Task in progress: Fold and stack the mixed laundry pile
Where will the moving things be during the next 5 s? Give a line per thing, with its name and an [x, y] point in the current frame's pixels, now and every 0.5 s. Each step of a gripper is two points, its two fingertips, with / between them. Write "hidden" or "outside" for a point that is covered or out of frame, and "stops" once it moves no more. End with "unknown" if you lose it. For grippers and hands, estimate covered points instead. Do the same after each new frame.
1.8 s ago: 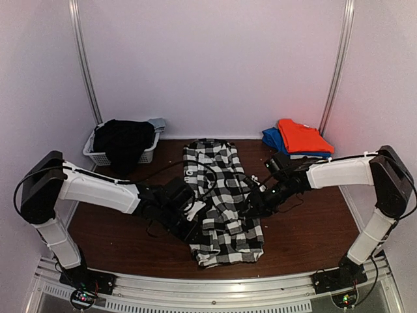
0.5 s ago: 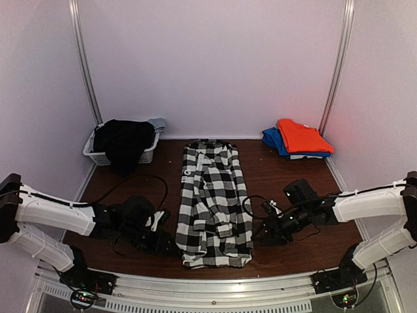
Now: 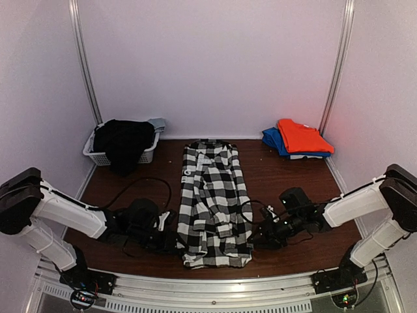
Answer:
black and white plaid shirt: [214, 206] [214, 207] [213, 205] [214, 207] [214, 207] [214, 208] [215, 199] [216, 184] [217, 179] stops
left gripper: [187, 246]/[182, 254] [185, 253]/[183, 255] [183, 253]/[181, 255] [184, 253]/[181, 256] [189, 251]/[184, 256] [187, 250]/[185, 253] [187, 229]/[185, 232] [196, 195]/[194, 198] [195, 188]/[193, 191] [194, 183]/[192, 185] [194, 182]/[192, 185]
right gripper: [248, 241]/[252, 247] [246, 244]/[250, 248] [242, 230]/[245, 234] [253, 244]/[260, 250] [242, 244]/[250, 250] [244, 245]/[248, 249] [241, 224]/[245, 229] [239, 188]/[242, 192] [238, 182]/[241, 186] [238, 177]/[241, 181] [238, 175]/[241, 180]

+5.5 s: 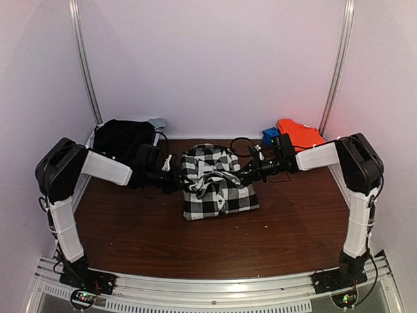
black and white plaid shirt: [216, 184] [216, 183] [217, 188] [216, 180] [215, 172] [215, 173] [216, 172] [216, 172] [217, 180] [219, 199] [219, 202]
left gripper: [194, 183]/[192, 186] [188, 190]/[187, 193] [191, 192]/[190, 194] [189, 186]/[187, 190] [188, 158]/[182, 171] [189, 152]/[180, 164] [205, 157]/[198, 166] [213, 158]/[207, 165] [206, 168]/[201, 174] [206, 194]/[203, 198] [217, 196]/[214, 200]
right gripper: [237, 174]/[240, 179] [239, 186]/[242, 190] [239, 182]/[243, 187] [237, 178]/[241, 183] [240, 151]/[245, 161] [243, 150]/[247, 160] [237, 162]/[241, 170] [231, 173]/[236, 179] [227, 189]/[233, 195] [228, 207]/[235, 213] [231, 195]/[236, 200]

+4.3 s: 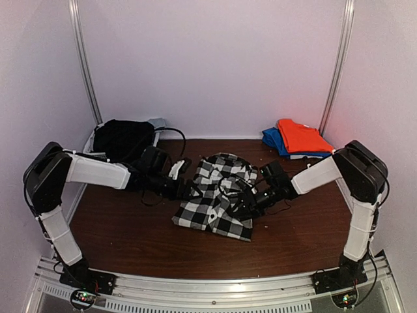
left gripper: [202, 194]/[199, 198] [213, 196]/[210, 200] [221, 197]/[217, 201] [220, 200]/[216, 206] [218, 195]/[214, 202] [214, 175]/[211, 180] [216, 170]/[211, 176] [222, 182]/[214, 188] [223, 184]/[215, 192] [220, 183]/[214, 190] [219, 193]/[213, 198]
right gripper: [227, 211]/[235, 218] [230, 199]/[235, 204] [233, 190]/[237, 194] [243, 185]/[248, 189] [250, 179]/[254, 182] [249, 168]/[253, 171] [243, 166]/[248, 172] [232, 173]/[238, 186] [224, 179]/[227, 193] [223, 183]/[225, 196] [220, 170]/[223, 183]

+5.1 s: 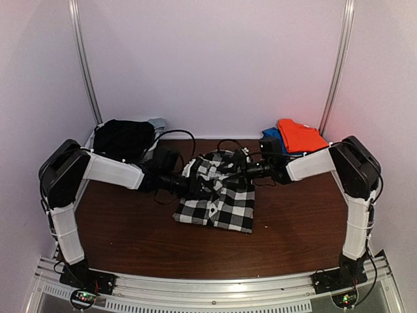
black and white plaid shirt: [219, 193] [219, 193] [218, 197] [218, 202] [216, 205] [218, 210] [220, 215] [217, 215] [215, 215] [219, 226] [221, 241]
left gripper: [219, 195]/[213, 199] [209, 206]/[202, 211] [210, 209]/[205, 214] [214, 198]/[209, 202] [212, 198]/[208, 201] [198, 216]/[190, 223] [187, 234]/[176, 244] [198, 247]/[188, 254] [208, 260]/[199, 264] [208, 258]/[200, 263] [207, 262]/[198, 266]
right gripper: [219, 168]/[223, 181] [218, 201]/[223, 208] [225, 204]/[230, 211] [226, 193]/[232, 199] [226, 199]/[231, 204] [219, 202]/[227, 207] [213, 205]/[222, 210] [210, 211]/[219, 215] [208, 217]/[215, 220] [214, 216]/[222, 221] [215, 198]/[224, 203]

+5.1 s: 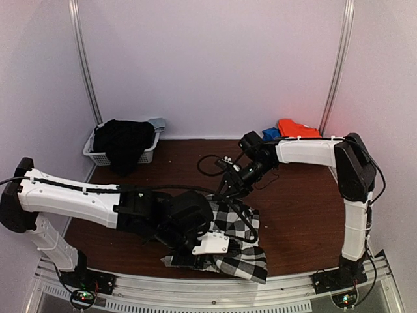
black and white plaid shirt: [221, 243] [223, 236] [226, 233] [223, 231] [223, 231] [224, 231] [225, 231] [225, 231] [224, 229] [224, 229] [221, 235]
left gripper: [207, 263]/[197, 266] [215, 241]/[206, 244] [227, 212]/[221, 216] [209, 204]/[202, 208] [186, 196]/[175, 200] [189, 214]/[182, 217] [213, 213]/[201, 220] [191, 215]/[187, 221] [197, 197]/[189, 203] [206, 196]/[196, 200] [201, 212]/[192, 215]
right gripper: [216, 196]/[224, 200] [222, 201]/[230, 207] [229, 205]/[237, 209] [236, 188]/[246, 194] [251, 172]/[265, 181] [259, 211]/[275, 222] [252, 216]/[265, 222] [252, 215]/[267, 222] [253, 206]/[268, 212] [248, 199]/[261, 205] [235, 210]/[248, 215]

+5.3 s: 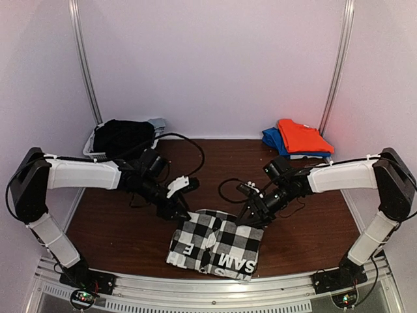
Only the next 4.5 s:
black and white plaid shirt: [216, 245] [216, 246] [216, 246] [215, 244] [213, 239] [212, 237] [211, 237] [212, 230] [220, 217] [220, 216]
left gripper: [190, 218]/[182, 221] [201, 220]/[192, 222] [207, 220]/[198, 222] [206, 217]/[196, 219] [204, 211]/[192, 214] [205, 209]/[192, 212] [201, 209]/[190, 212] [196, 207]/[186, 210] [181, 185]/[174, 189] [211, 197]/[199, 202]
right gripper: [236, 222]/[250, 227] [227, 218]/[239, 223] [223, 217]/[233, 221] [227, 215]/[236, 219] [229, 209]/[239, 214] [240, 205]/[252, 211] [250, 218]/[259, 222] [249, 216]/[253, 219] [255, 189]/[266, 191] [238, 184]/[248, 192]

